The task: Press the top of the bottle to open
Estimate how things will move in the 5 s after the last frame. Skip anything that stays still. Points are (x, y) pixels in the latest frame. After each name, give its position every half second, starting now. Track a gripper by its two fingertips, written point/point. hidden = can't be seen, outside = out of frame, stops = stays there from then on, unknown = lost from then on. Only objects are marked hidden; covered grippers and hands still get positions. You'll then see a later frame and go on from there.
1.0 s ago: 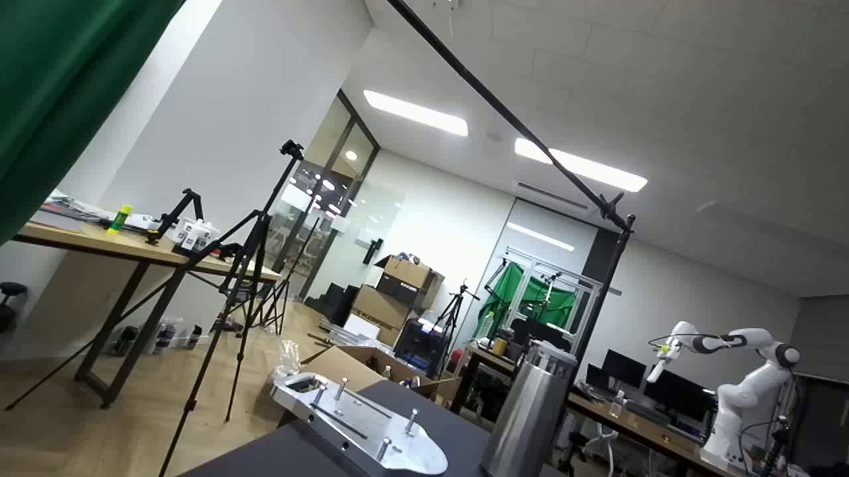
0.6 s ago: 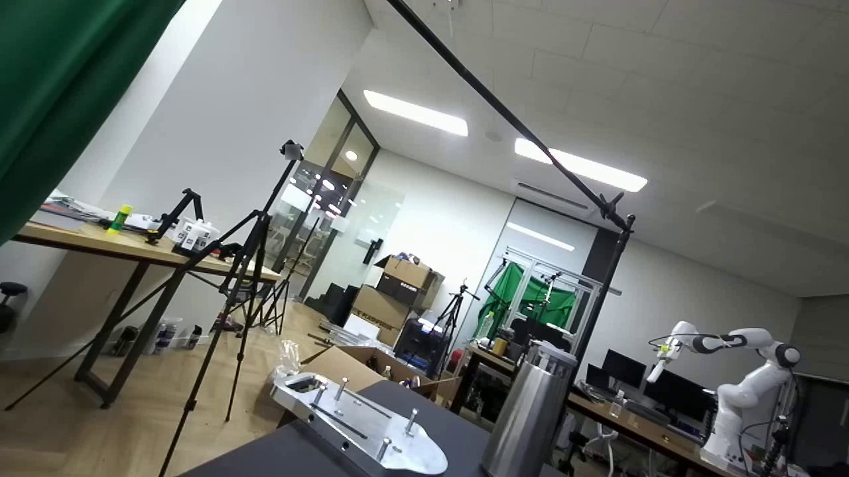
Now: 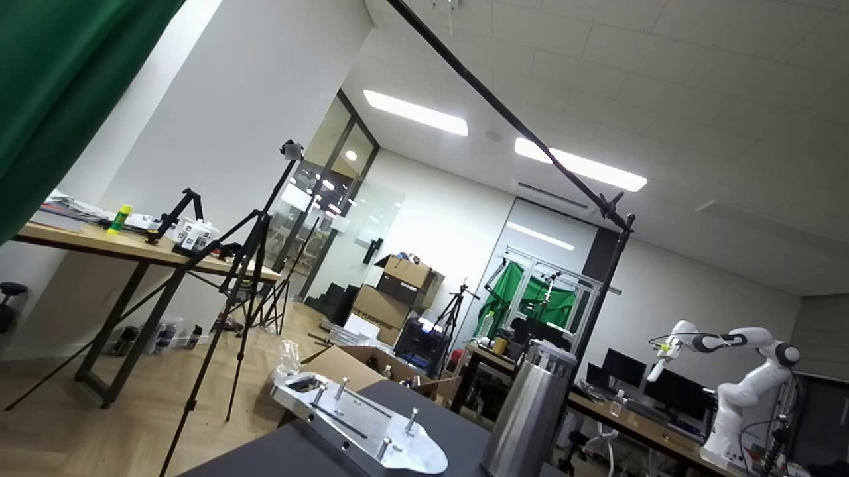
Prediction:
robot gripper: outside outside (829, 305)/(833, 307) (810, 303)/(814, 306) (791, 302)/(795, 305) (654, 278)/(658, 281) (620, 278)/(622, 281) (616, 283)/(618, 286) (588, 299)/(590, 302) (556, 319)/(559, 320) (545, 331)/(548, 333)

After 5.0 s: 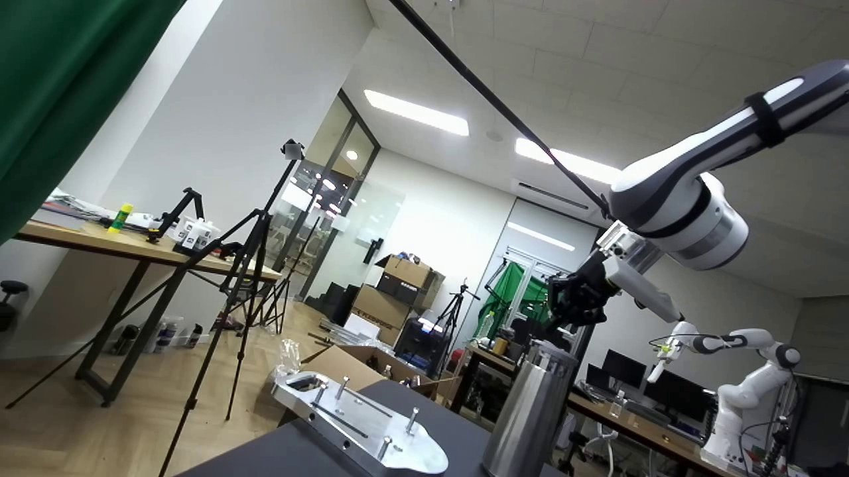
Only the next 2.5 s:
robot gripper: (545, 331)/(548, 333) (541, 337)/(544, 339) (540, 340)/(543, 342) (540, 322)/(550, 328) (541, 301)/(558, 313) (541, 290)/(562, 305)

